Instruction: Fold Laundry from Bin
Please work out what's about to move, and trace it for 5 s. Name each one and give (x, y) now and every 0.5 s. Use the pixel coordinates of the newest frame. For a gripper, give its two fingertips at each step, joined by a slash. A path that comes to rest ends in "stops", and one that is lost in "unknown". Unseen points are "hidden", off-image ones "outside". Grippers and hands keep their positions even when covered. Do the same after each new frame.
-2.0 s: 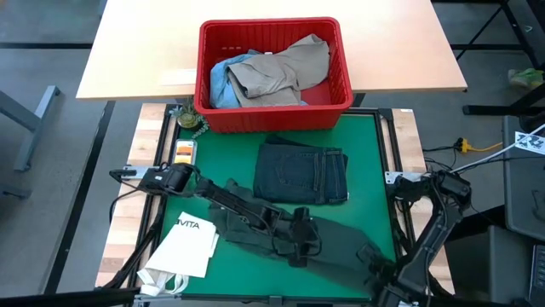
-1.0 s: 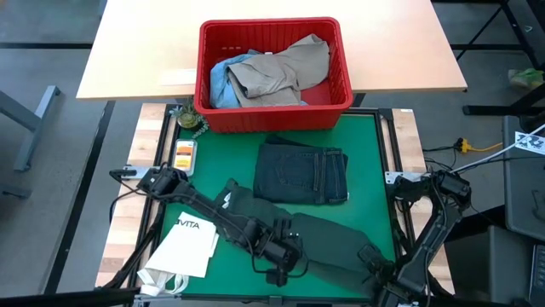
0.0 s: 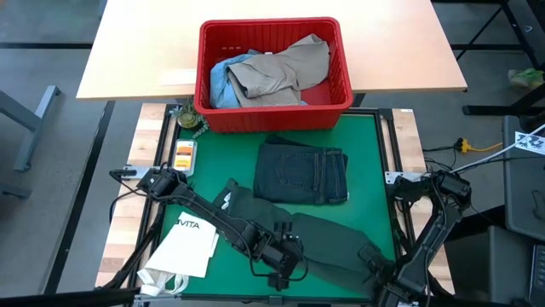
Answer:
dark green trousers: (298, 240) (298, 240) (298, 240) (298, 240) (298, 240) (298, 240) (298, 240) (295, 238) (284, 229) (277, 223) (277, 223)
left gripper: (295, 249)/(291, 263) (307, 257)/(305, 264) (324, 264)/(323, 269) (323, 257)/(321, 265) (322, 249)/(319, 261) (305, 240)/(299, 254) (281, 230)/(272, 245) (273, 227)/(266, 239) (264, 217)/(258, 228) (267, 216)/(260, 229) (284, 236)/(279, 253)

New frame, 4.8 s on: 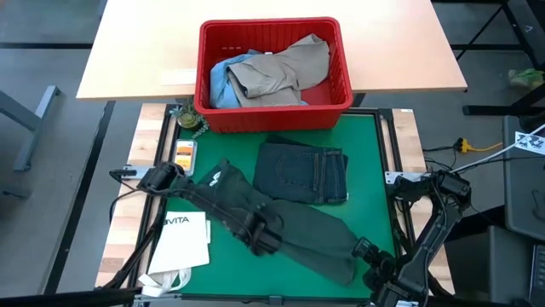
left gripper: (273, 229)/(265, 243) (300, 248)/(301, 267) (322, 248)/(322, 268) (326, 249)/(325, 267) (324, 260)/(321, 278) (322, 257)/(318, 275) (318, 258)/(316, 262) (312, 264)/(311, 268) (312, 266)/(310, 269) (312, 269)/(310, 273) (311, 273)/(310, 275)
right gripper: (363, 276)/(365, 283) (359, 274)/(362, 282) (359, 274)/(362, 281) (359, 274)/(362, 282) (359, 275)/(362, 282) (359, 275)/(362, 282) (359, 275)/(362, 282) (358, 281)/(360, 287) (353, 277)/(355, 284) (347, 276)/(350, 282) (338, 274)/(340, 278)

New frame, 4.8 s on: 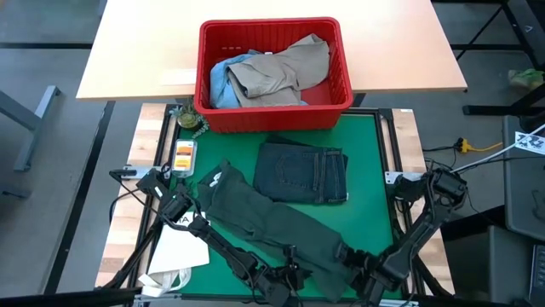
dark green trousers: (273, 227) (266, 224) (258, 220) (247, 209) (242, 205) stops
left gripper: (313, 272)/(311, 275) (309, 273)/(308, 276) (302, 275)/(302, 278) (278, 280)/(279, 284) (274, 275)/(276, 279) (277, 272)/(279, 276) (277, 271)/(279, 275) (284, 258)/(286, 262) (288, 240)/(290, 244) (274, 216)/(274, 221) (257, 214)/(257, 219)
right gripper: (347, 277)/(349, 281) (325, 269)/(326, 273) (300, 253)/(302, 256) (268, 204)/(269, 208) (247, 184)/(248, 187) (240, 183)/(241, 187) (237, 168)/(241, 189) (259, 167)/(268, 188) (285, 169)/(298, 186) (298, 168)/(309, 186) (297, 177)/(308, 193)

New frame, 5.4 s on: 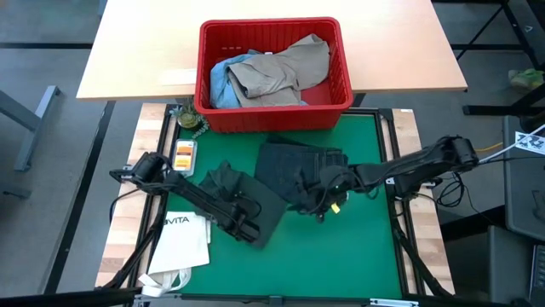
dark green trousers: (240, 204) (246, 210) (252, 215) (259, 222) (266, 231) stops
left gripper: (247, 211)/(247, 217) (248, 211)/(248, 216) (249, 211)/(249, 216) (250, 210)/(250, 215) (247, 211)/(247, 216) (240, 216)/(240, 221) (250, 222)/(249, 227) (251, 219)/(249, 224) (250, 217)/(247, 222) (245, 216)/(242, 221) (239, 216)/(236, 220)
right gripper: (286, 208)/(296, 212) (286, 210)/(293, 214) (285, 212)/(290, 215) (286, 215)/(288, 217) (290, 217)/(293, 220) (290, 218)/(293, 221) (293, 216)/(299, 225) (298, 216)/(303, 227) stops

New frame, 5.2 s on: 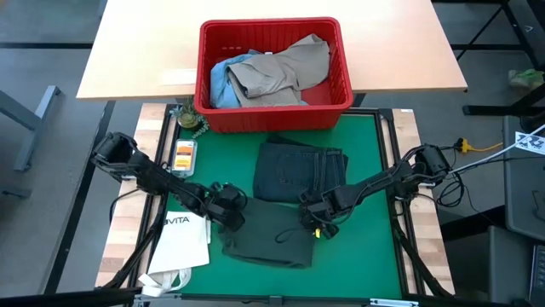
dark green trousers: (267, 232) (284, 230) stops
left gripper: (237, 216)/(233, 220) (247, 219)/(244, 223) (253, 217)/(250, 221) (253, 224)/(251, 228) (254, 229)/(253, 233) (255, 237)/(254, 241) (254, 250)/(252, 253) (250, 254)/(249, 258) (250, 253)/(249, 256) (250, 241)/(248, 245) (250, 230)/(247, 234)
right gripper: (300, 219)/(302, 223) (307, 217)/(309, 222) (311, 214)/(313, 219) (307, 222)/(309, 226) (303, 226)/(306, 230) (305, 233)/(307, 237) (311, 247)/(313, 252) (321, 253)/(323, 257) (326, 250)/(328, 255) (336, 242)/(340, 248) (347, 235)/(352, 242)

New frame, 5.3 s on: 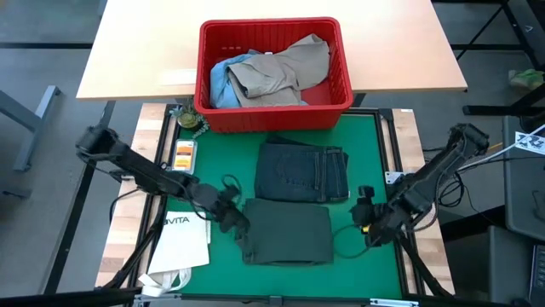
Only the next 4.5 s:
left gripper: (250, 223)/(247, 227) (244, 222)/(241, 225) (238, 220)/(235, 223) (239, 226)/(237, 229) (244, 230)/(240, 233) stops
right gripper: (353, 230)/(359, 238) (345, 227)/(348, 236) (336, 224)/(338, 235) (333, 226)/(335, 236) (330, 228)/(332, 237) (329, 230)/(330, 237) (327, 231)/(328, 236) stops

